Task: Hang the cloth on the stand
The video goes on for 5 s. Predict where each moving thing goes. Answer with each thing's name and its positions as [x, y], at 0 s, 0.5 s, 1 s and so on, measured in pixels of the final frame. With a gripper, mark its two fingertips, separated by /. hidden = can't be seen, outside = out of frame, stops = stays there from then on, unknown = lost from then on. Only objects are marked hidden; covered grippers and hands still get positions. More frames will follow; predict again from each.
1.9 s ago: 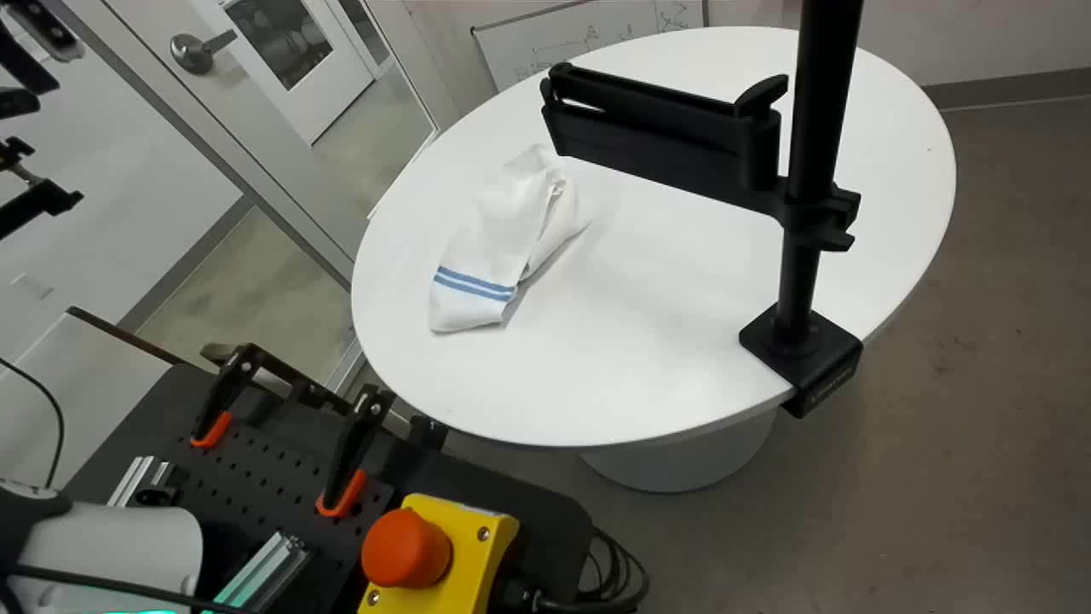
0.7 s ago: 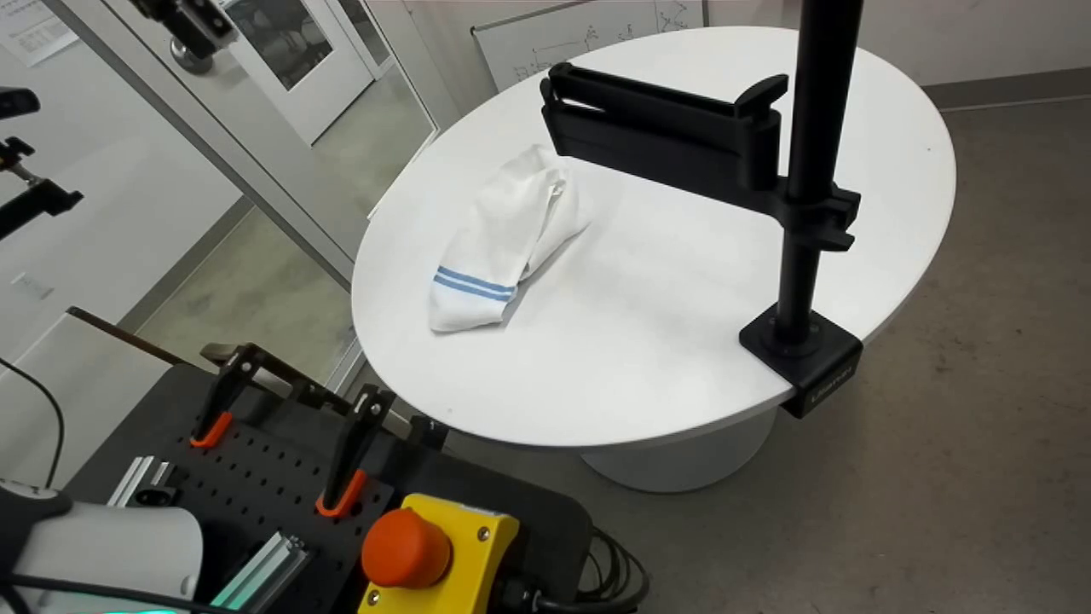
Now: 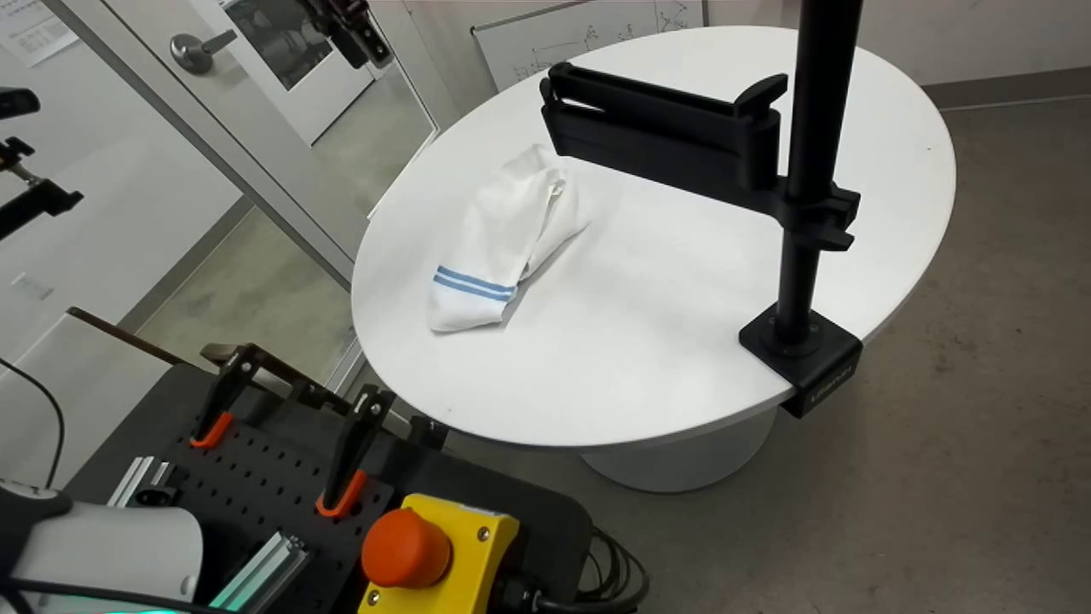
gripper: [389, 64]/[365, 65] [433, 87]/[404, 90] [466, 126]/[437, 130] [482, 153]/[454, 158] [497, 168]/[469, 174] [500, 186]/[482, 190] [493, 192]/[488, 193] [486, 180]/[470, 182] [496, 174]/[468, 180] [505, 193]/[486, 197] [503, 188]/[500, 189]

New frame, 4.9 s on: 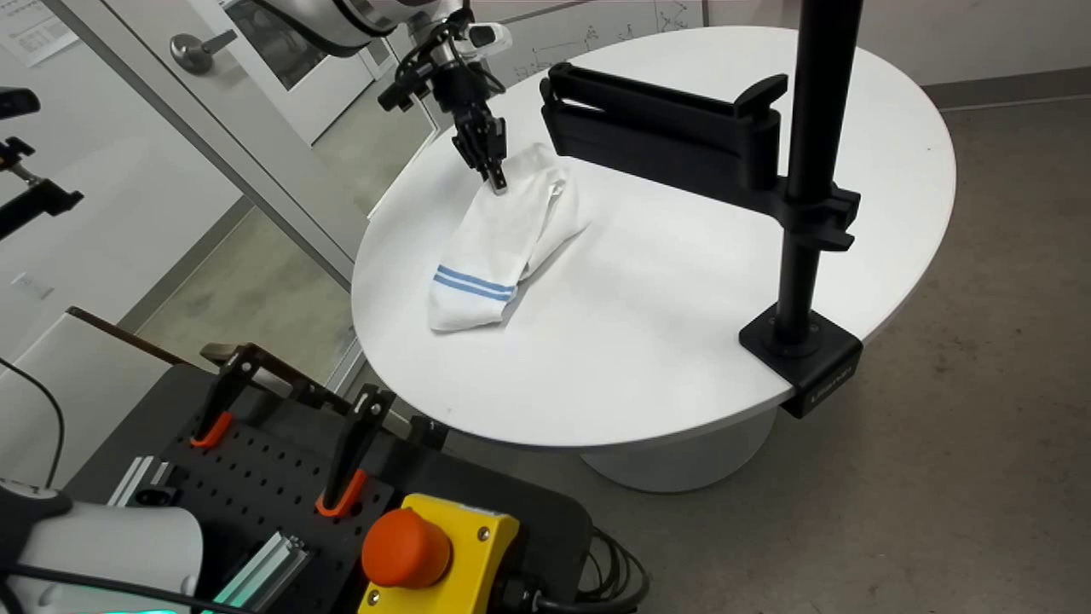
white cloth with blue stripes: [505, 239] [503, 232] [483, 211] [454, 185] [417, 149] [403, 101] [384, 84] [416, 95] [482, 110] [545, 110] [588, 107]
gripper: [504, 192]/[497, 194] [497, 172]/[497, 173] [456, 134]/[456, 134] [382, 87]/[382, 87] outside outside outside outside outside outside outside

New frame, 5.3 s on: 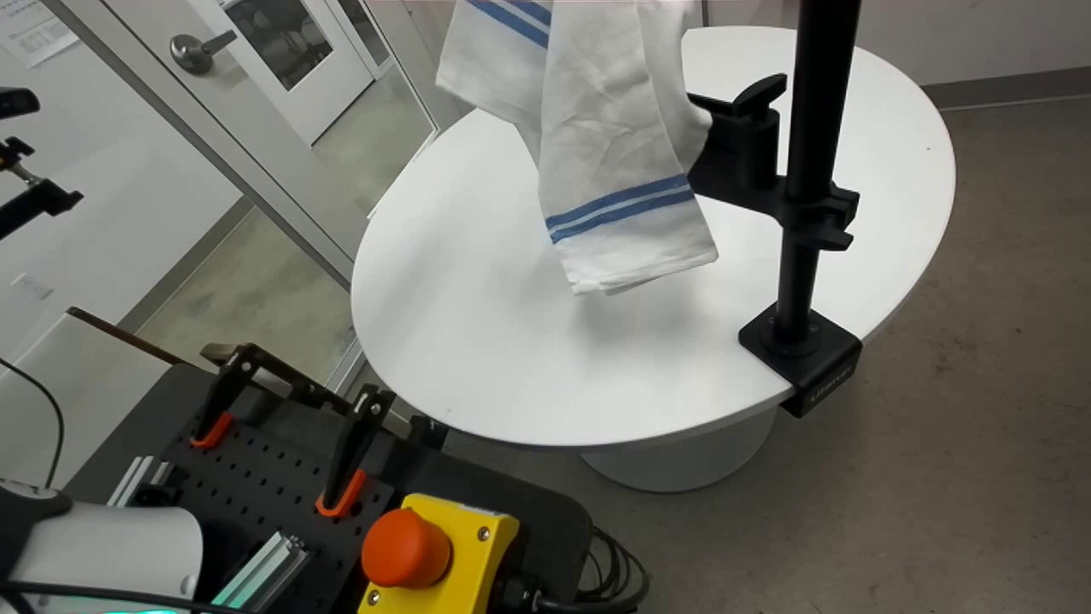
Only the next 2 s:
white cloth with blue stripes: [597, 106] [614, 103] [635, 131] [634, 165] [636, 165]

